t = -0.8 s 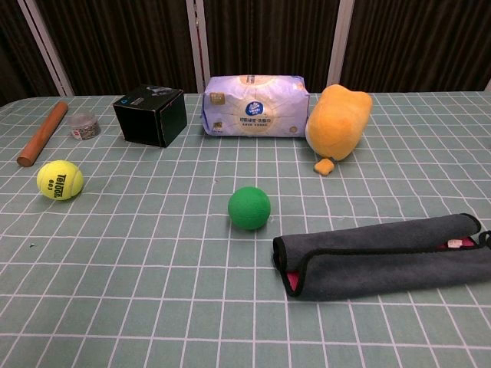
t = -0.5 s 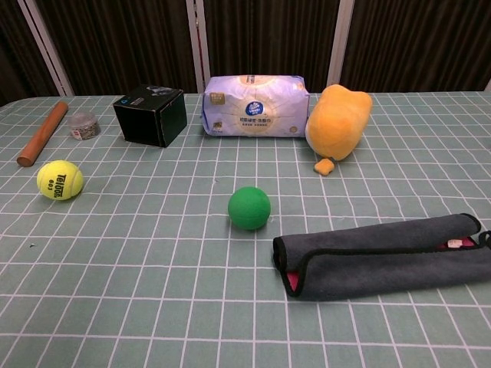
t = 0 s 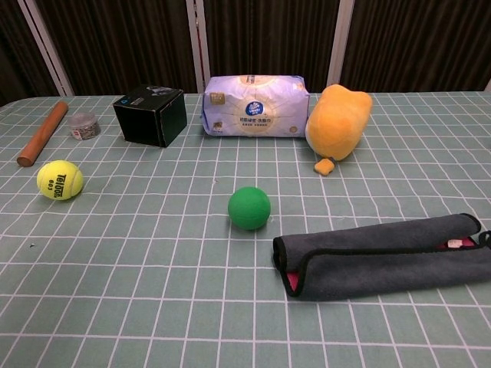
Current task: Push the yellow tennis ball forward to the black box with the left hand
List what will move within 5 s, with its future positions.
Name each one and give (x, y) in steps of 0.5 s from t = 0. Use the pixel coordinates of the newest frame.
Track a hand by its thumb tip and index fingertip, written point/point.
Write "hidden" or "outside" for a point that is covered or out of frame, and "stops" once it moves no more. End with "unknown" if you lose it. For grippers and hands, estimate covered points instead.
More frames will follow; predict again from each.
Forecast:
yellow tennis ball: (60, 180) (60, 180) (61, 178) (66, 173) (81, 162) (87, 160) (95, 152) (107, 146) (116, 141) (124, 136) (137, 130)
left robot hand: outside outside (29, 215)/(33, 215) (44, 210)/(50, 209) (71, 199)/(75, 199) (69, 191)/(74, 191) (83, 186)/(87, 186) (92, 191)/(100, 177) (99, 185)/(107, 168) (107, 169)/(111, 163) (123, 160)/(130, 155)

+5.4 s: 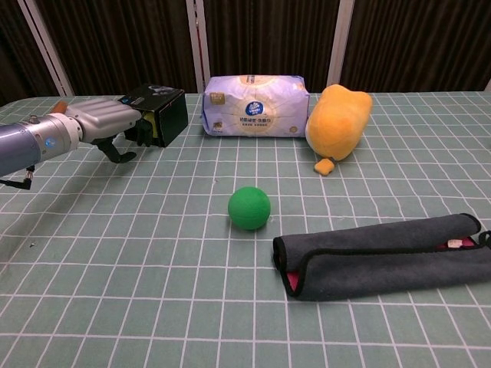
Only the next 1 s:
yellow tennis ball: (148, 123) (159, 120) (159, 120)
left robot hand: (136, 154)/(148, 146) (118, 160)/(143, 132) (95, 190)/(139, 126)

